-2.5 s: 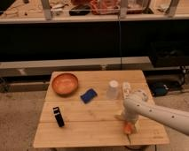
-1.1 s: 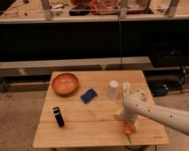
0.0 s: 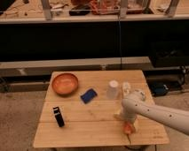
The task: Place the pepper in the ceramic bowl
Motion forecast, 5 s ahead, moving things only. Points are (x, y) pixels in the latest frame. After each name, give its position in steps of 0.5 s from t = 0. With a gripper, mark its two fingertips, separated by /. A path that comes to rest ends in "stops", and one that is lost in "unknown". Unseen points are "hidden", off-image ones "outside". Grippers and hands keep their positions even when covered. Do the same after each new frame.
robot's right gripper: (133, 131)/(115, 119) (133, 131)/(115, 119) (133, 131)/(115, 119) (132, 131)/(114, 119) (133, 131)/(115, 119) (132, 131)/(114, 119) (132, 131)/(114, 119) (131, 131)/(113, 119) (131, 131)/(113, 119) (130, 130)/(112, 119) (129, 130)/(113, 119)

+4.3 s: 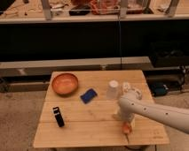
orange-red pepper with green stem: (127, 128) (126, 128) (125, 127) (124, 126) (121, 122) (118, 118) (114, 115) (110, 114) (108, 112) (105, 109) (102, 106)
robot's right gripper: (131, 131)/(113, 119) (128, 130)/(114, 120) (130, 130)/(113, 119) (124, 126)/(117, 122) (121, 124)/(119, 123) (119, 119)/(117, 118) (114, 116)/(113, 116) (111, 115)/(110, 114) (109, 112)/(107, 112) (106, 110)/(105, 109) (103, 106)/(102, 106)

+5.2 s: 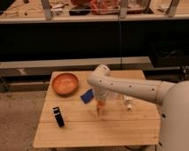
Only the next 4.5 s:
orange-red pepper with green stem: (101, 104) (96, 100) (88, 97) (84, 92) (80, 88) (76, 85) (72, 83) (70, 83) (69, 83) (68, 83)
robot's right gripper: (101, 105)/(100, 104) (97, 101)/(95, 101) (89, 98)/(88, 97) (85, 93)/(84, 93) (82, 88)/(81, 88) (77, 85)/(76, 85) (73, 84)/(72, 84) (72, 84)/(69, 83) (73, 84)/(67, 82) (74, 85)/(64, 81)

